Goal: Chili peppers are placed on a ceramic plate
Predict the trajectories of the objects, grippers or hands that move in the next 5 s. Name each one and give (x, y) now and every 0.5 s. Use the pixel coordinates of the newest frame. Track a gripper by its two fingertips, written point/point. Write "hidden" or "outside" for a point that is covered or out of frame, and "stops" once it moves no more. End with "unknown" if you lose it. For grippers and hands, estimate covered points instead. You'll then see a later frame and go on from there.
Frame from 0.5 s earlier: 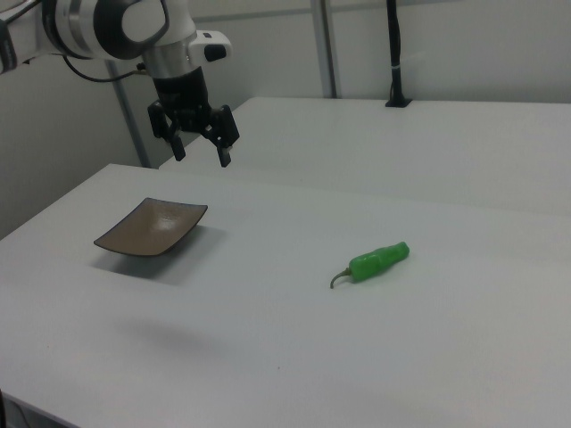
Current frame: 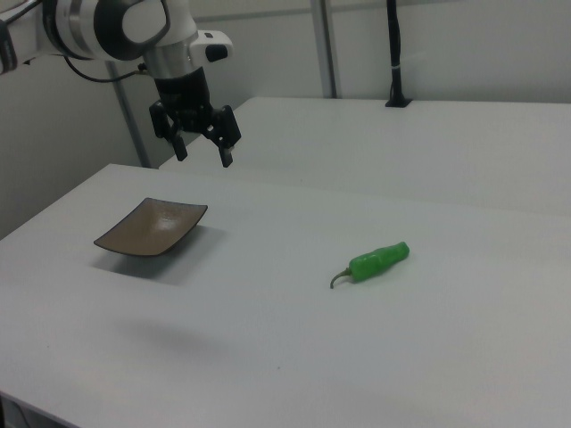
green chili pepper: (376, 262) (376, 262) (376, 262) (376, 262) (376, 262) (376, 262) (376, 262) (371, 253) (364, 241) (358, 229) (298, 204)
gripper: (228, 165)/(186, 159) (231, 165)/(189, 160) (237, 165)/(195, 159) (296, 168)/(258, 157) (358, 192)/(323, 178) (377, 219)/(344, 205) (384, 246)/(352, 231) (384, 265)/(353, 250) (378, 268)/(363, 261) (375, 247)/(361, 240) (307, 195)/(291, 190)

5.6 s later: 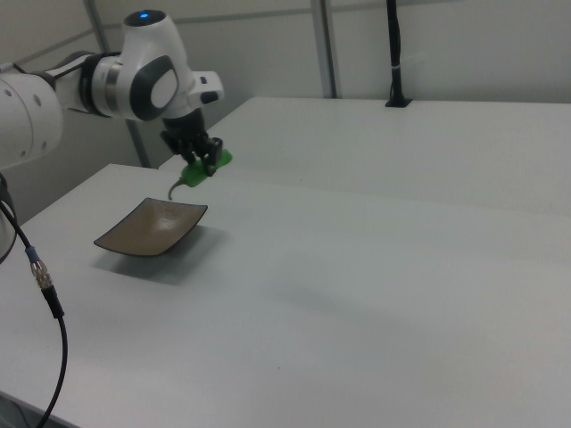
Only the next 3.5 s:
green chili pepper: (203, 169) (190, 189) (178, 209) (165, 229) (163, 228) stops
gripper: (211, 174)/(195, 170) (168, 193)/(153, 188) (161, 215)/(147, 210) (165, 220)/(143, 213) (167, 197)/(136, 188) (160, 163)/(127, 152) (178, 160)/(143, 148) (194, 165)/(155, 156)

